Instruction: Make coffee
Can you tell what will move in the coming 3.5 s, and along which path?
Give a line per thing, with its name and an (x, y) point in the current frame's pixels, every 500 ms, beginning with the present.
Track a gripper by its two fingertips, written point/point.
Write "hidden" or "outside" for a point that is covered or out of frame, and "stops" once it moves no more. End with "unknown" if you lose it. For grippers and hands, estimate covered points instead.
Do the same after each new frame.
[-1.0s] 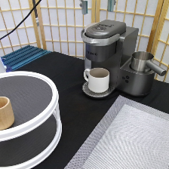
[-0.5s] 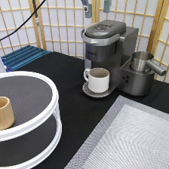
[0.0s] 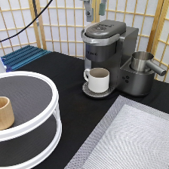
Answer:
robot gripper: (90, 21)/(101, 15) (90, 24)/(100, 18) (89, 28)/(98, 21) (89, 31)/(98, 23) (89, 33)/(98, 25) (89, 34)/(98, 28) (87, 34)/(96, 27) (83, 33)/(93, 26)

